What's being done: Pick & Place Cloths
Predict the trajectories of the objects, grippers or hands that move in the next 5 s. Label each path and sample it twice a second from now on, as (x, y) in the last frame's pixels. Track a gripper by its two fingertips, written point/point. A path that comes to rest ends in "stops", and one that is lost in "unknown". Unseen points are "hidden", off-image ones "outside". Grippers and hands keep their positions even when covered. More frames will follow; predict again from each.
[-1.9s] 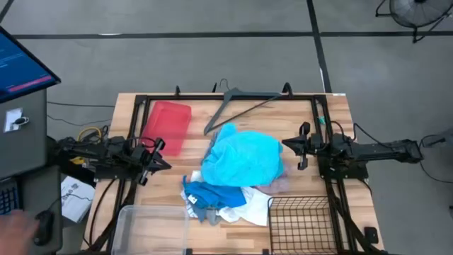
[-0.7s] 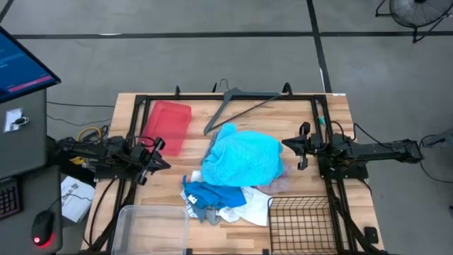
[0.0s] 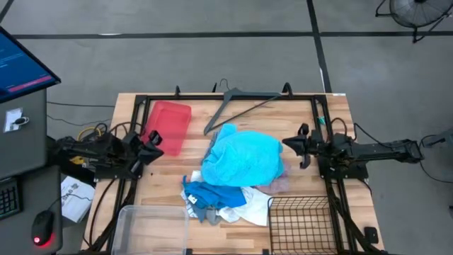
turquoise cloth: (242, 157) (242, 157) (242, 157) (242, 157) (242, 157) (242, 154) (242, 151) (240, 149) (226, 142) (212, 135) (203, 140)
robot's left gripper: (164, 154)/(164, 154) (188, 149)/(184, 159) (233, 151)/(230, 166) (244, 146)/(241, 163) (245, 154)/(242, 170) (239, 152)/(238, 160) (238, 144)/(238, 144) (237, 138)/(237, 138) (233, 133)/(233, 133) (221, 139)/(221, 140) (220, 150)/(220, 150)
robot's right gripper: (282, 140)/(282, 140) (289, 133)/(289, 132) (288, 135)/(288, 135) (283, 141)/(283, 140) (283, 143)/(282, 138) (283, 144)/(282, 138) (284, 139)/(284, 131) (254, 144)/(257, 132) (225, 148)/(228, 134) (214, 147)/(216, 131) (200, 153)/(200, 139)

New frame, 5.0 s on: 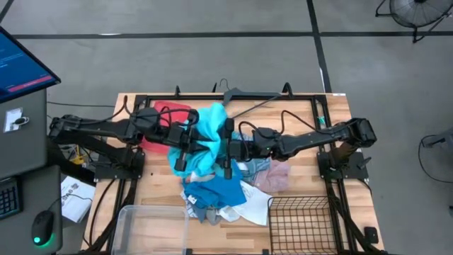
turquoise cloth: (203, 140) (201, 145) (207, 147) (213, 157) (214, 156) (205, 157) (171, 181) (139, 220) (144, 226) (147, 221) (150, 219)
clear plastic bin: (151, 231) (151, 231) (151, 231) (151, 231) (151, 231) (151, 231) (151, 231) (151, 231) (151, 229) (151, 222) (150, 218)
robot's left gripper: (221, 149)/(221, 150) (215, 141)/(214, 146) (208, 135)/(207, 151) (221, 148)/(217, 166) (224, 156)/(222, 164) (211, 150)/(210, 153) (176, 174)/(175, 176) (154, 224)/(152, 226) (158, 214)/(158, 216) (163, 217)/(163, 219) (164, 216)/(164, 218)
robot's right gripper: (200, 153)/(201, 138) (201, 145)/(201, 145) (202, 145)/(202, 145) (202, 155)/(202, 155) (202, 156)/(202, 154) (224, 151)/(224, 139) (249, 149)/(249, 134) (241, 155)/(240, 143) (237, 159)/(237, 148) stops

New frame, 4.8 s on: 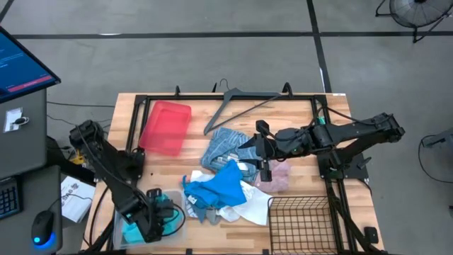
turquoise cloth: (149, 220) (150, 218) (151, 218) (152, 218) (153, 218) (153, 217) (149, 221) (154, 219) (159, 214) stops
robot's left gripper: (163, 217)/(163, 220) (163, 214)/(163, 219) (154, 214)/(152, 229) (158, 212)/(158, 213) (162, 221)/(162, 221) (162, 216)/(162, 216) (161, 213)/(161, 213) (155, 220)/(155, 220) (157, 233)/(157, 233) (155, 227)/(155, 227) (151, 228)/(152, 229)

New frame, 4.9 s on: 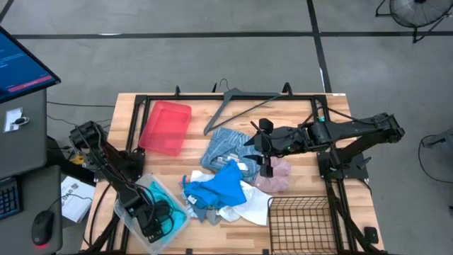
denim shorts: (235, 154) (235, 154) (235, 154) (235, 154) (235, 154) (235, 154) (235, 154) (235, 151) (242, 153) (259, 162) (289, 190)
robot's left gripper: (153, 228)/(153, 228) (146, 230)/(147, 235) (164, 182)/(160, 184) (194, 165)/(191, 178) (209, 161)/(210, 172) (199, 157)/(199, 169) stops
robot's right gripper: (243, 156)/(244, 145) (243, 155)/(244, 145) (246, 157)/(247, 146) (248, 164)/(248, 154) (256, 138)/(261, 129) (240, 139)/(247, 124) (235, 145)/(239, 132) (238, 145)/(238, 144) (234, 130)/(235, 129) (254, 144)/(255, 143) (289, 178)/(289, 177)

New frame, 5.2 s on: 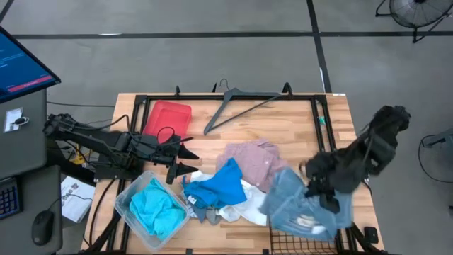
denim shorts: (305, 205) (315, 224) (304, 227) stops
pink checked shirt: (256, 165) (256, 165) (256, 165) (256, 165) (256, 165) (256, 165) (256, 165) (256, 165) (255, 164) (253, 160) (253, 152)
robot's right gripper: (304, 193)/(304, 192) (308, 217)/(308, 216) (294, 224)/(294, 222) (296, 226)/(297, 225) (296, 223)/(296, 221) (294, 232)/(298, 219) (280, 206)/(283, 191) (259, 171)/(263, 156) (259, 179)/(261, 164) (256, 165)/(256, 162) (254, 152)/(255, 149)

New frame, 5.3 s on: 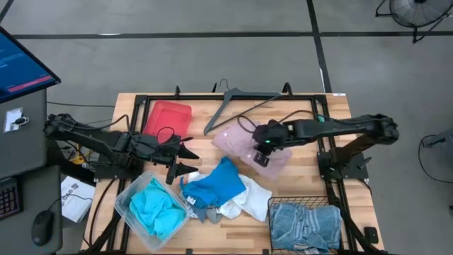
denim shorts: (305, 227) (305, 227) (305, 227) (303, 227) (295, 224) (288, 221) stops
pink checked shirt: (253, 147) (266, 180) (301, 223) (321, 223) (302, 218) (291, 215) stops
black wire basket: (305, 226) (305, 226) (305, 226) (303, 225) (295, 221) (288, 218) stops
robot's left gripper: (199, 159)/(198, 169) (199, 158)/(198, 169) (199, 158)/(198, 169) (199, 158)/(199, 169) (199, 155)/(199, 166) (199, 155)/(199, 166) (200, 158)/(198, 171) (212, 167)/(210, 181) (222, 175)/(221, 189) (217, 179)/(216, 185) (218, 171)/(218, 171)
robot's right gripper: (255, 146)/(256, 144) (270, 177)/(270, 174) (307, 222)/(305, 219) (327, 218)/(328, 216) (299, 215)/(300, 212) (289, 211)/(290, 208) (288, 217)/(295, 204) (290, 218)/(296, 202) (286, 213)/(292, 197) stops

